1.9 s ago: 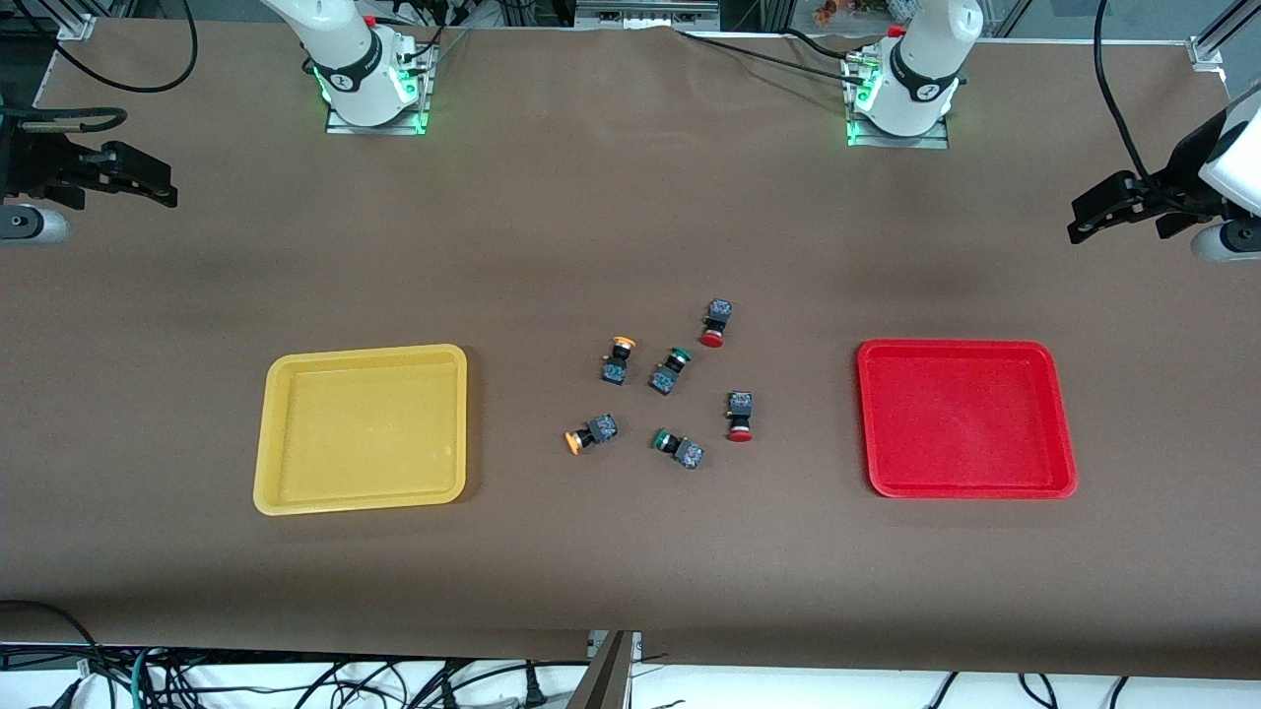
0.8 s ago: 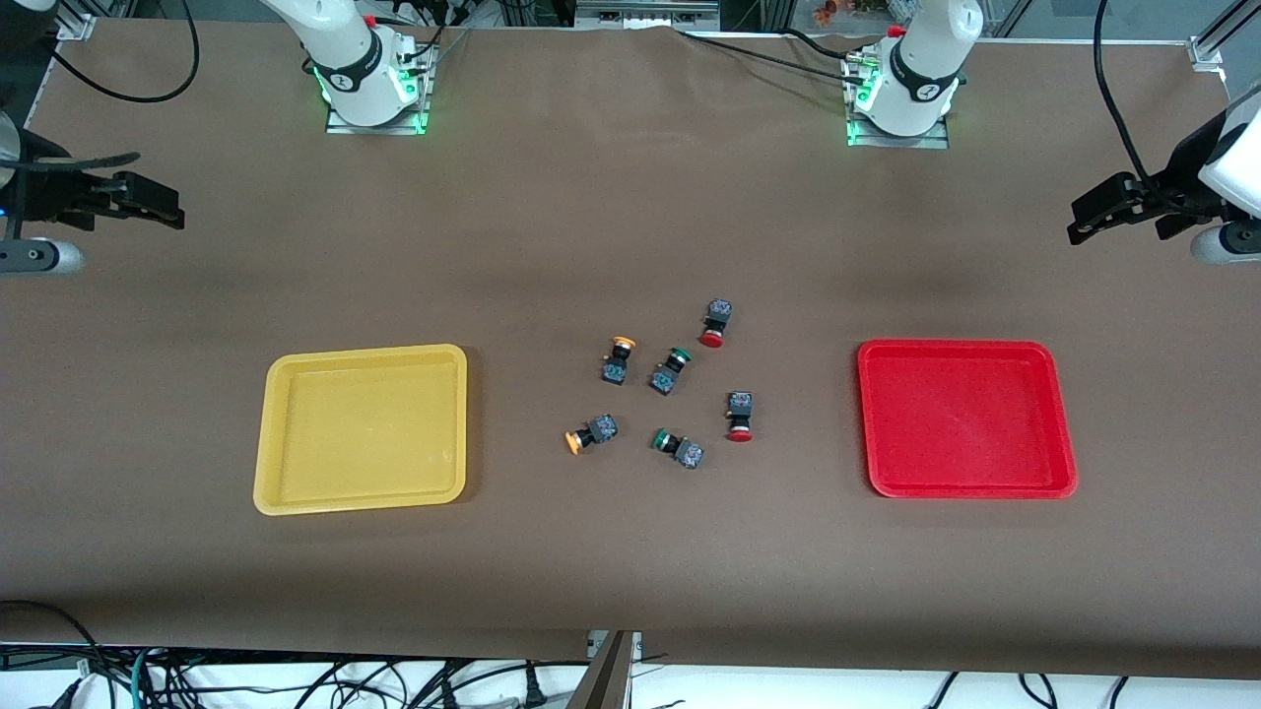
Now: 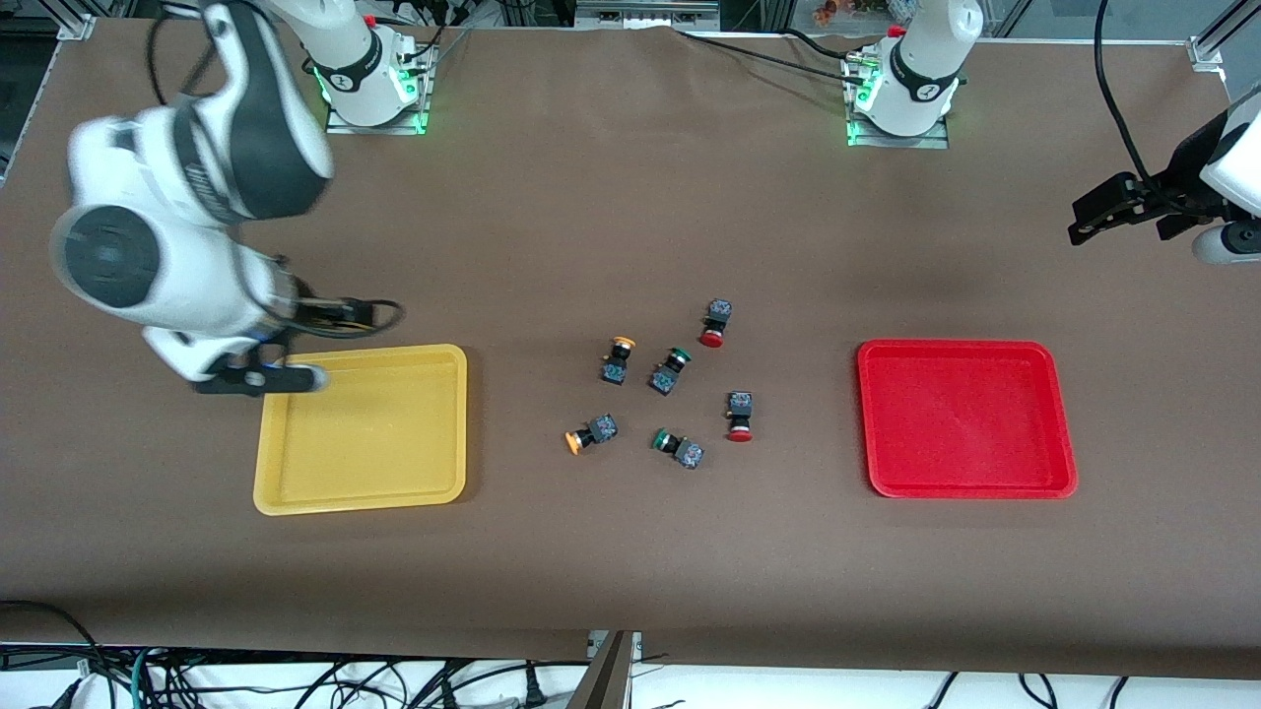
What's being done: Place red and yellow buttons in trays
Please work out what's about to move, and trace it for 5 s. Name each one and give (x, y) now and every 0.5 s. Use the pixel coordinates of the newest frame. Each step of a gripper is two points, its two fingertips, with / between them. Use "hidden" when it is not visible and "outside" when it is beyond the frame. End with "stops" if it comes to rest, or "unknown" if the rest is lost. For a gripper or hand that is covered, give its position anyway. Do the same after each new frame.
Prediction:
yellow push button: (619, 360) (619, 360) (619, 360) (619, 360) (618, 361) (613, 369) (467, 386) (335, 410) (320, 410) stops
red push button: (739, 416) (739, 416) (739, 416) (739, 416) (739, 416) (739, 416) hidden hidden hidden hidden (991, 402)
robot's left gripper: (1072, 238)/(1153, 233) (1068, 242)/(1149, 237) (1013, 285)/(1089, 284) (879, 353)/(942, 360) (822, 385)/(881, 397) (768, 401)/(823, 411) (714, 405)/(766, 406) (718, 410)/(751, 410) (762, 395)/(785, 394) (909, 376)/(934, 379) (973, 388)/(995, 396)
robot's right gripper: (292, 324)/(361, 324) (461, 351)/(518, 367) (571, 353)/(620, 371) (583, 356)/(630, 372) (587, 365)/(628, 379) (594, 383)/(615, 389) (453, 412)/(477, 413) (315, 430)/(338, 429) (310, 424)/(331, 424) (314, 436)/(363, 433) (414, 412)/(466, 427)

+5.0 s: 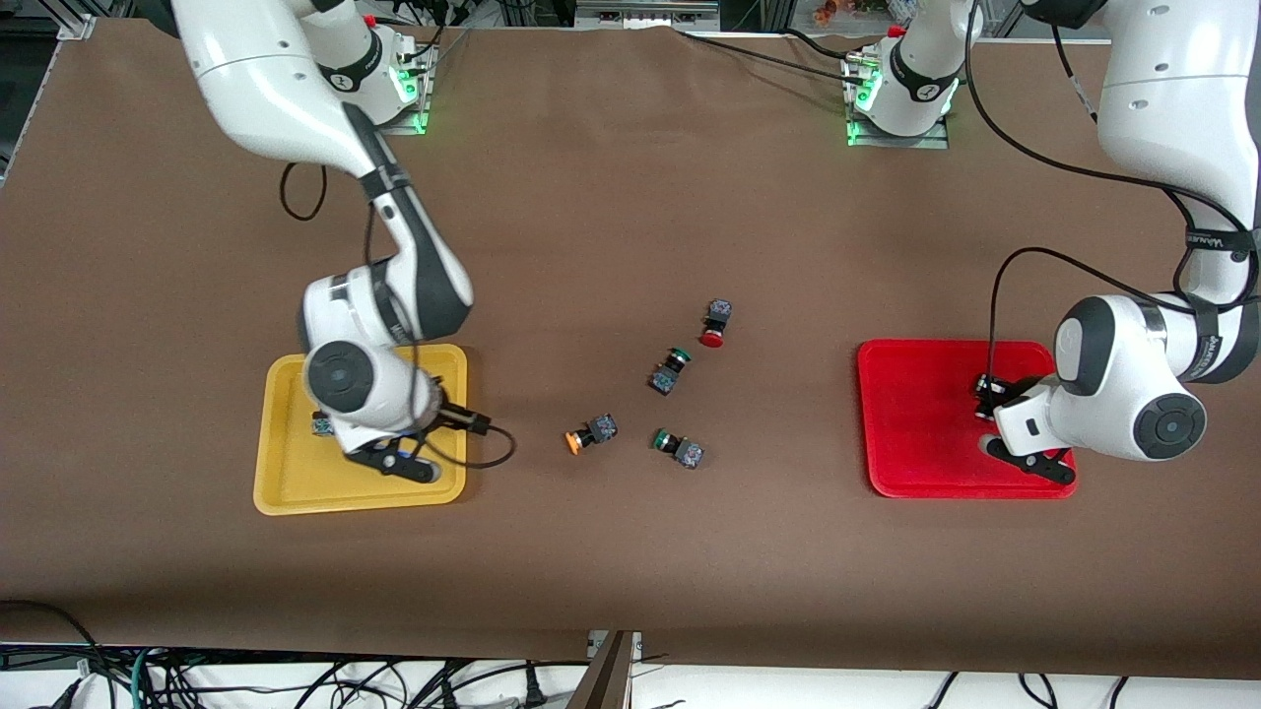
yellow push button: (591, 433) (591, 433) (591, 433) (592, 434) (594, 436) (595, 437) hidden hidden (412, 414) stops
robot's left gripper: (975, 389)/(997, 398) (988, 397)/(1010, 407) (983, 393)/(1027, 414) (939, 367)/(989, 391) (789, 342)/(841, 355) (715, 314)/(765, 321) (693, 298)/(740, 311) (700, 316)/(726, 324) (751, 315)/(775, 320) (906, 357)/(931, 368) (910, 391)/(934, 403)
robot's right gripper: (421, 410)/(473, 426) (514, 397)/(556, 430) (565, 408)/(603, 442) (573, 419)/(610, 452) (582, 427)/(610, 450) (576, 430)/(594, 444) (453, 430)/(478, 440) (405, 425)/(430, 429) (401, 411)/(425, 413) (332, 403)/(389, 404) (265, 356)/(332, 354)

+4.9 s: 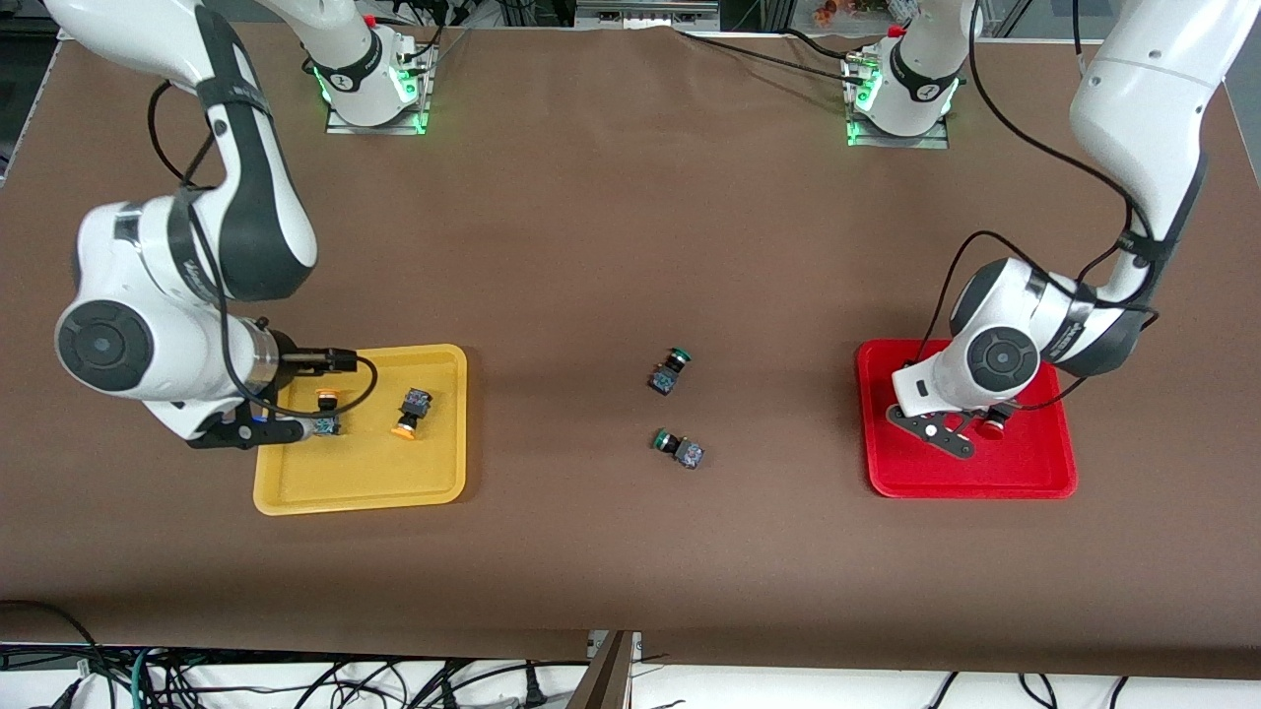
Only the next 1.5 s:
robot's left gripper: (919, 389)/(942, 401) (917, 390)/(963, 413) (954, 333)/(1025, 358) (1035, 319)/(1125, 334)
robot's right gripper: (277, 368)/(342, 365) (207, 319)/(279, 314) (137, 254)/(219, 248) (71, 184)/(156, 183)

